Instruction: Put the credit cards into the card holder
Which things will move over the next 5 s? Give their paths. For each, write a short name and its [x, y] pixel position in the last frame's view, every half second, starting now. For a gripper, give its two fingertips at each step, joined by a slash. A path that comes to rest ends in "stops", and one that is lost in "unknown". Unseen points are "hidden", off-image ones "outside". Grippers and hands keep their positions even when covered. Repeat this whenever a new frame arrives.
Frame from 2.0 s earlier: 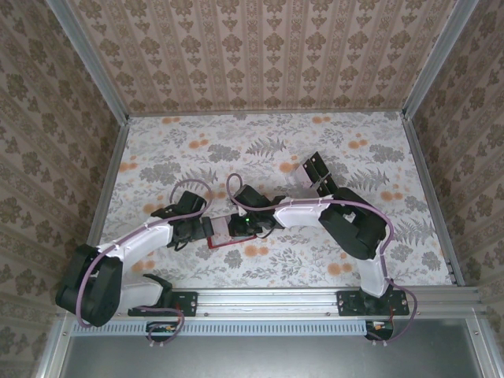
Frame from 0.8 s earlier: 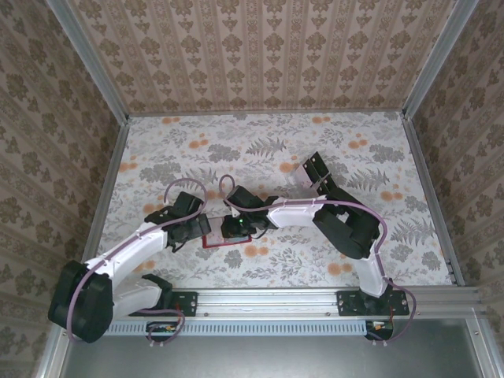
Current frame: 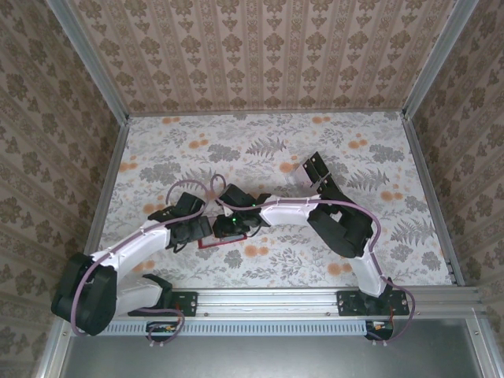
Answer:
red card holder: [222, 232] [223, 231] [229, 229] [235, 228] stops
pale pink credit card: [210, 232] [210, 232] [218, 230] [224, 228] stops
robot's left gripper: [175, 237]/[202, 228] [174, 232]/[201, 222] [174, 231]/[201, 222] [177, 231]/[204, 223] [185, 230]/[212, 223] [188, 230]/[215, 224] stops
robot's right gripper: [216, 233]/[222, 233] [224, 215]/[234, 214] [232, 219]/[241, 218] [242, 218]/[251, 217] [244, 225]/[255, 224] [245, 231]/[256, 230] [244, 235]/[255, 234] [245, 235]/[256, 234] [242, 238]/[252, 237] stops

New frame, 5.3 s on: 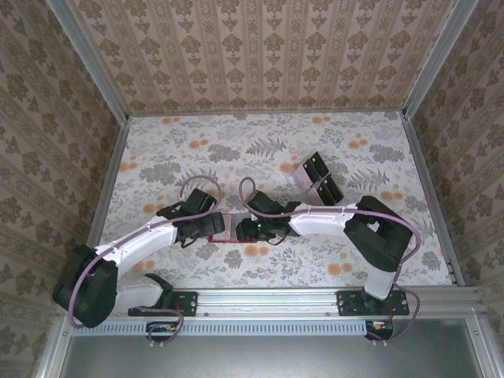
robot's left gripper: [190, 230]/[217, 224] [188, 228]/[215, 222] [175, 228]/[201, 216] [170, 230]/[197, 217] [181, 230]/[208, 221] [193, 231]/[220, 226] [187, 234]/[214, 228] [184, 234]/[211, 227] [182, 230]/[209, 222] [182, 225]/[210, 217] [182, 225]/[210, 217]
robot's right gripper: [240, 235]/[250, 234] [233, 228]/[242, 228] [217, 228]/[227, 227] [214, 228]/[224, 227] [231, 225]/[238, 224] [240, 228]/[246, 228] [241, 227]/[246, 227] [241, 227]/[247, 227] [261, 193]/[272, 192] [306, 191]/[318, 190] [312, 192]/[323, 190]

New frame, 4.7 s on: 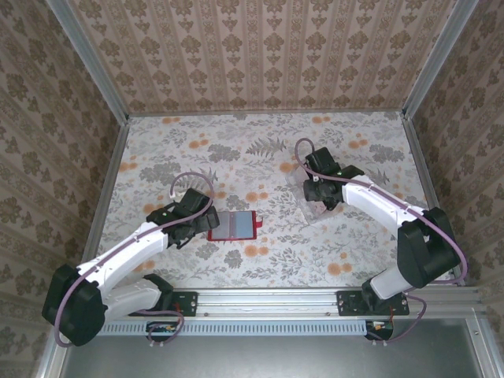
pale pink credit card: [315, 204] [315, 204] [315, 204] [315, 204] [315, 204] [308, 195] [291, 193] [246, 217] stops
robot's left gripper: [182, 225]/[210, 217] [182, 225]/[210, 217] [182, 225]/[210, 217] [183, 225]/[211, 217] [184, 225]/[211, 217] [184, 225]/[211, 217] [183, 223]/[210, 215] [182, 222]/[209, 214] [183, 222]/[210, 215] [188, 224]/[215, 218] [198, 220]/[226, 217]
robot's right gripper: [311, 192]/[323, 190] [312, 192]/[323, 190] [311, 193]/[322, 191] [310, 200]/[320, 197] [314, 199]/[317, 199] [313, 198]/[313, 198] [294, 186]/[295, 186] [245, 216]/[246, 216] [241, 219]/[241, 219] [251, 216]/[252, 216] [252, 215]/[252, 215]

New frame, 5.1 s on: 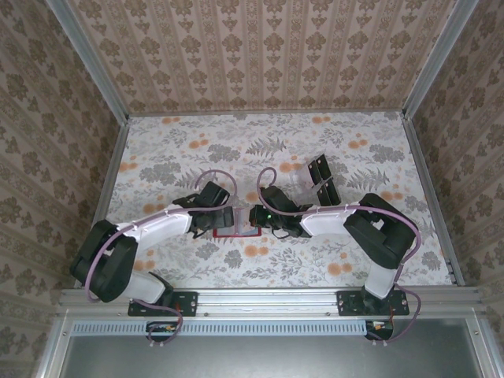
pale pink credit card: [247, 220] [247, 220] [247, 215] [242, 211] [240, 212] [240, 213] [239, 217] [237, 220] stops
robot's right gripper: [252, 215]/[253, 215] [252, 215]/[253, 216] [250, 211]/[251, 211] [245, 207]/[245, 207] [244, 209]/[244, 209] [243, 211]/[243, 211] [242, 216]/[243, 216] [242, 218]/[242, 218] [241, 219]/[241, 219] [242, 219]/[242, 219] [237, 219]/[238, 219]

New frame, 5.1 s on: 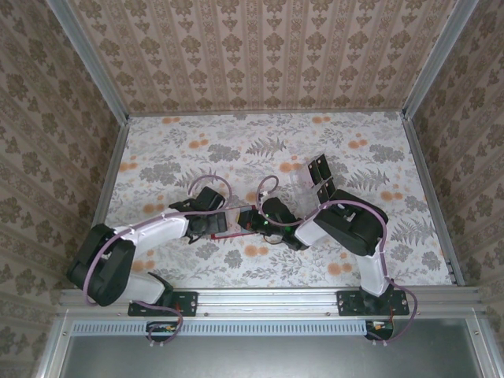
pale pink credit card: [234, 221] [235, 221] [240, 223] [242, 224] [242, 224] [237, 224] [231, 225] [228, 227] stops
robot's left gripper: [191, 227]/[218, 223] [174, 226]/[201, 218] [175, 231]/[202, 223] [179, 231]/[206, 224] [183, 234]/[210, 229] [186, 232]/[213, 228] [186, 232]/[214, 228] [187, 232]/[214, 228] [177, 225]/[204, 218] stops
robot's right gripper: [237, 219]/[238, 219] [232, 217]/[238, 219] [240, 218]/[252, 219] [250, 216]/[254, 216] [252, 219]/[253, 219] [247, 219]/[248, 219] [240, 221]/[241, 221] [235, 224]/[237, 224] [240, 217]/[244, 217] [236, 218]/[237, 218] [232, 221]/[233, 221]

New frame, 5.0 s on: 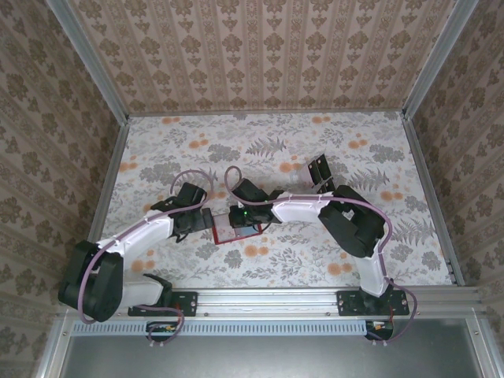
robot's left gripper: [177, 227]/[204, 220] [178, 225]/[206, 218] [182, 226]/[209, 220] [181, 226]/[209, 219] [185, 224]/[213, 218] [202, 229]/[230, 227] [209, 228]/[236, 227] [210, 229]/[237, 228] [208, 233]/[235, 231] stops
robot's right gripper: [232, 221]/[233, 221] [234, 209]/[246, 207] [237, 213]/[250, 209] [237, 218]/[249, 214] [230, 219]/[242, 218] [229, 219]/[241, 218] [229, 218]/[241, 218] [229, 217]/[241, 217] [229, 217]/[241, 217] [234, 208]/[246, 209] [238, 215]/[250, 216]

